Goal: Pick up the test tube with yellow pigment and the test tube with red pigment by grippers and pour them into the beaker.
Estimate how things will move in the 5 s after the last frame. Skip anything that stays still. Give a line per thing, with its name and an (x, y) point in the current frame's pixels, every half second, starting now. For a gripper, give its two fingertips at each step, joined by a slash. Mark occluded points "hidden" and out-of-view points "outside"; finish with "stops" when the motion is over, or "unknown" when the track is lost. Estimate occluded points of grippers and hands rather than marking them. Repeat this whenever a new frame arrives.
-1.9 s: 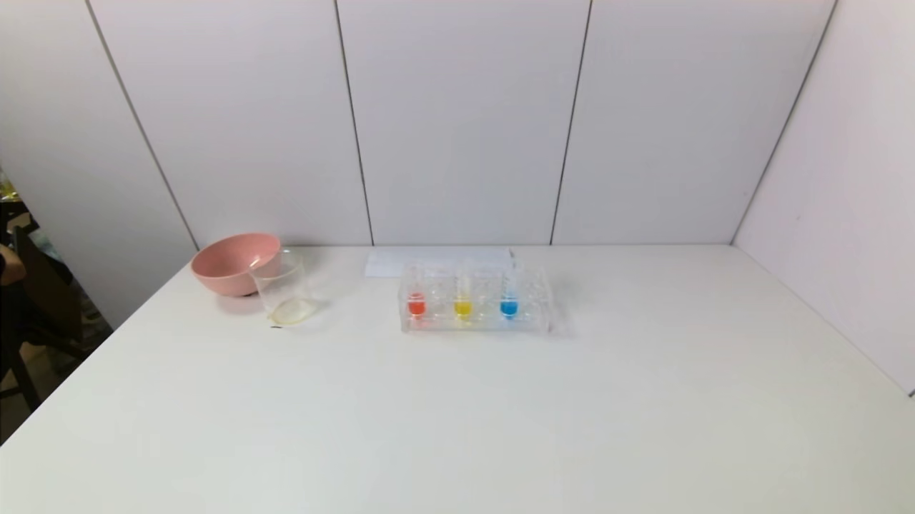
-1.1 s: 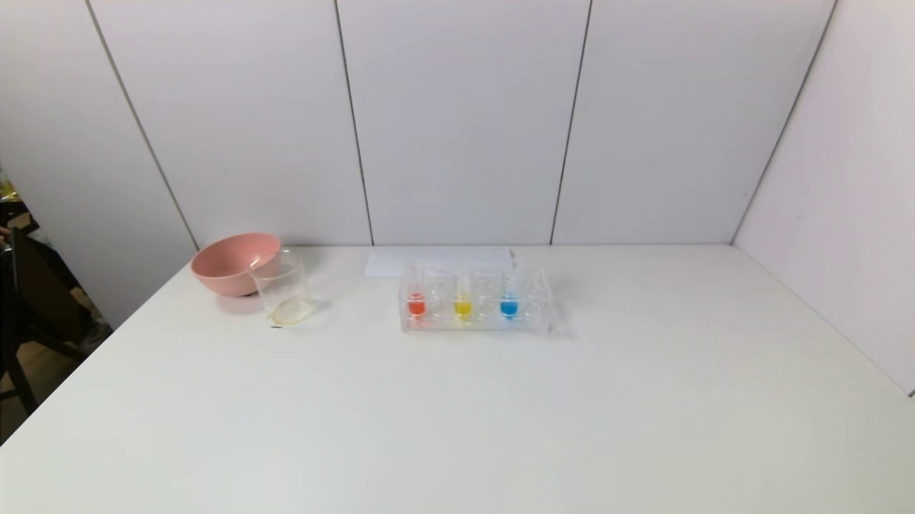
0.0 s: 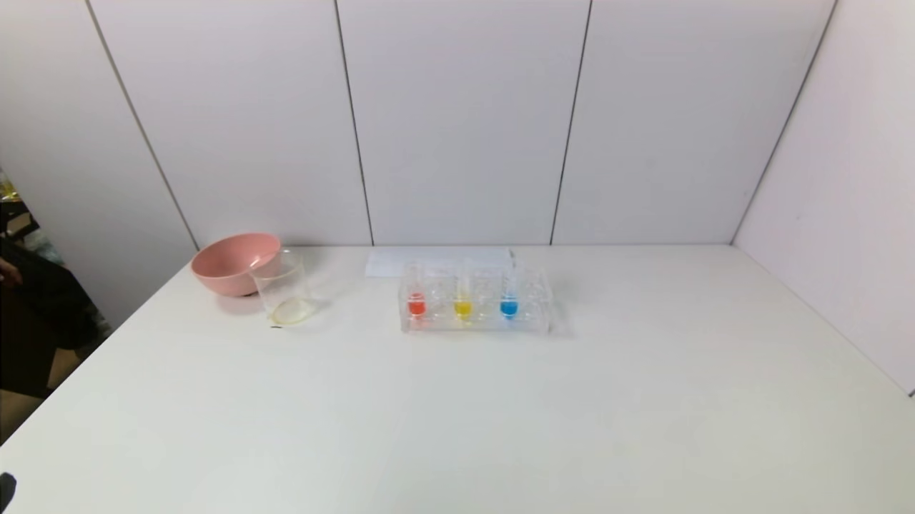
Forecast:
robot's left gripper: outside/(0, 471) outside/(93, 310) (115, 228)/(196, 233) (204, 219)/(271, 225) (271, 227)/(332, 237) (314, 237)/(373, 250) (354, 256)/(410, 270) (377, 266)/(433, 280) (382, 273)/(437, 285) stops

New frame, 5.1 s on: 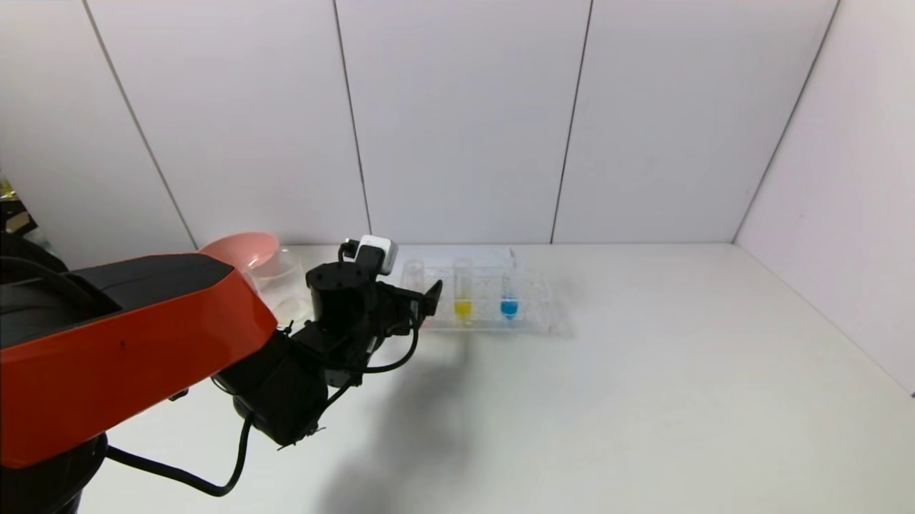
test tube with red pigment: (416, 293) (416, 293) (415, 292) (415, 292) (415, 289) (412, 279) (407, 265) (384, 232) (359, 196) (277, 190) (195, 185)
robot's left gripper: (383, 273)/(438, 284) (384, 273)/(439, 284) (387, 274)/(433, 284) (404, 277)/(417, 280) (405, 275)/(417, 278) (406, 265)/(418, 268) (403, 252)/(416, 255) (397, 224)/(411, 227) (354, 185)/(369, 188) (277, 169)/(294, 171) (187, 168)/(205, 169)

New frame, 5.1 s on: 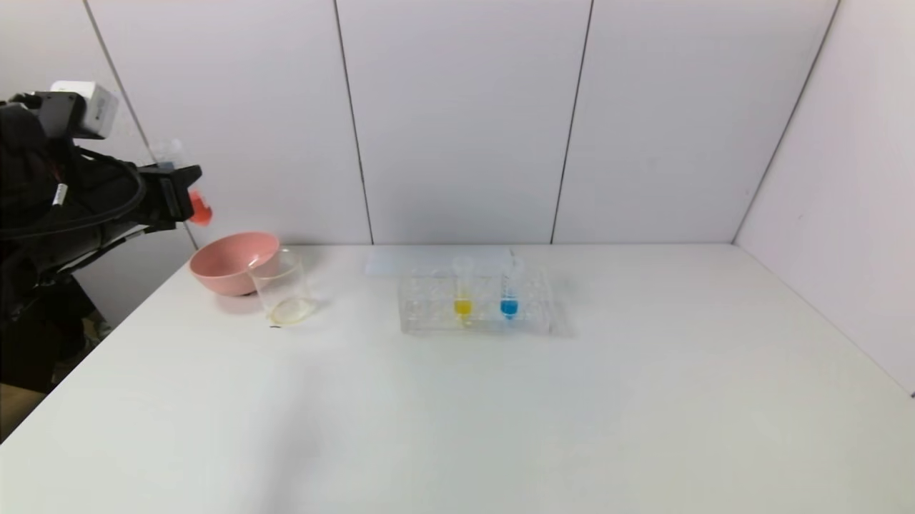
test tube with red pigment: (184, 184) (147, 195) (164, 208) (179, 224) (193, 239) (199, 245) (202, 251) (204, 256) (209, 244) stops
robot's left gripper: (177, 169)/(194, 170) (133, 180)/(151, 180) (156, 196)/(172, 196) (173, 218)/(188, 220) (188, 226)/(202, 229) (196, 232)/(209, 236) (202, 235)/(213, 241) (206, 246)/(217, 253) (213, 229)/(222, 237) stops

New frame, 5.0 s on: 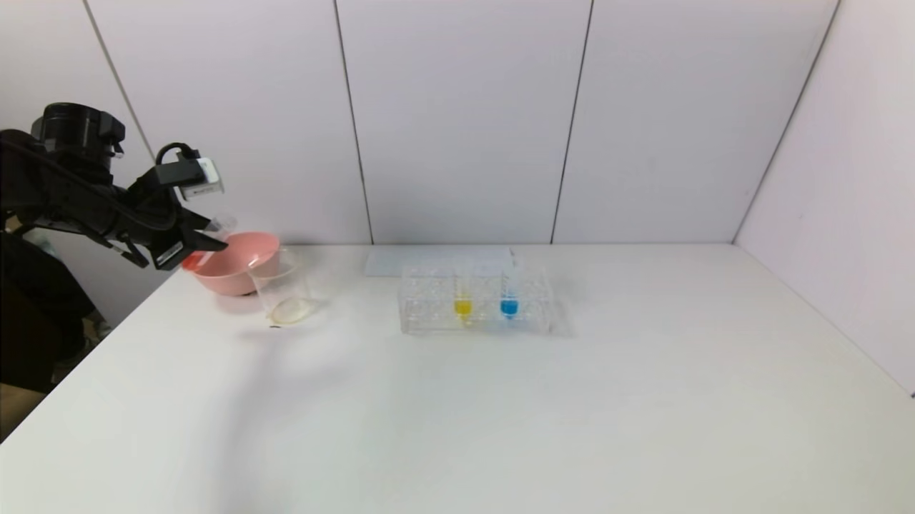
robot's left gripper: (216, 231)/(221, 242) (211, 239)/(214, 251) (209, 241)/(211, 253) (205, 243)/(206, 256) (210, 245)/(210, 258) (217, 246)/(216, 259) stops

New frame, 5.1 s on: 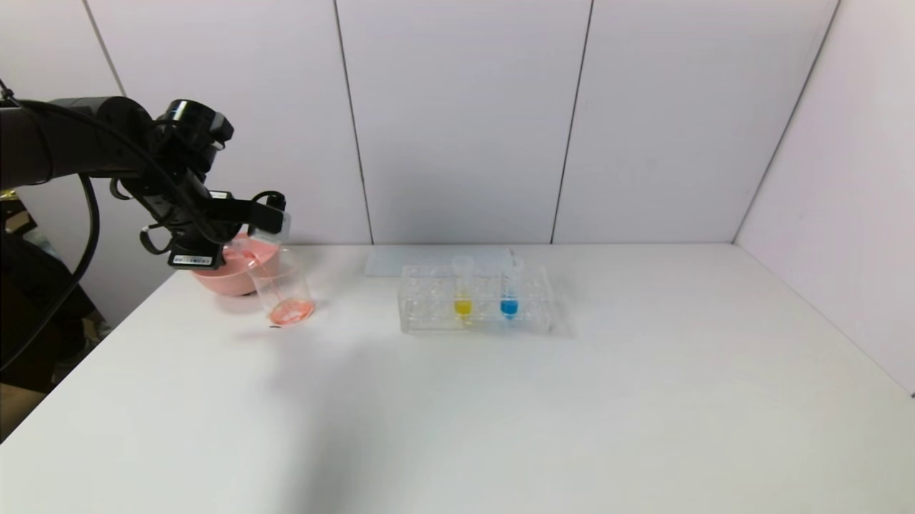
test tube with red pigment: (219, 247) (219, 246) (220, 246) (223, 244) (224, 241) (220, 229) (208, 203) (195, 175) (198, 168) (213, 186) (221, 200)
robot's left gripper: (225, 245)/(222, 258) (221, 244)/(218, 258) (220, 244)/(216, 258) (221, 241)/(216, 254) (221, 240)/(217, 253) (223, 229)/(219, 242) (218, 193)/(220, 207) (204, 160)/(214, 171) (195, 148)/(209, 155) (210, 172)/(223, 171) (212, 190)/(225, 188)

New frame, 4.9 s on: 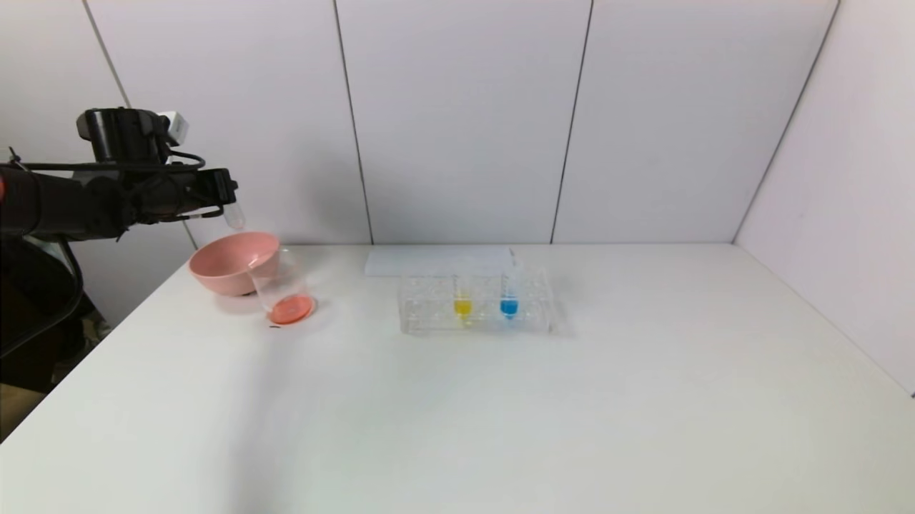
test tube with red pigment: (224, 194) (213, 216) (209, 227) (209, 233) (213, 241) (230, 257) (244, 268) stops
robot's left gripper: (216, 185)/(229, 183) (200, 204)/(212, 202) (201, 226)/(213, 224) (202, 231)/(213, 229) (202, 232)/(214, 230) (194, 231)/(222, 226) (180, 230)/(233, 221) (167, 209)/(224, 201) (147, 189)/(213, 183) (138, 182)/(214, 184) (152, 194)/(228, 205)

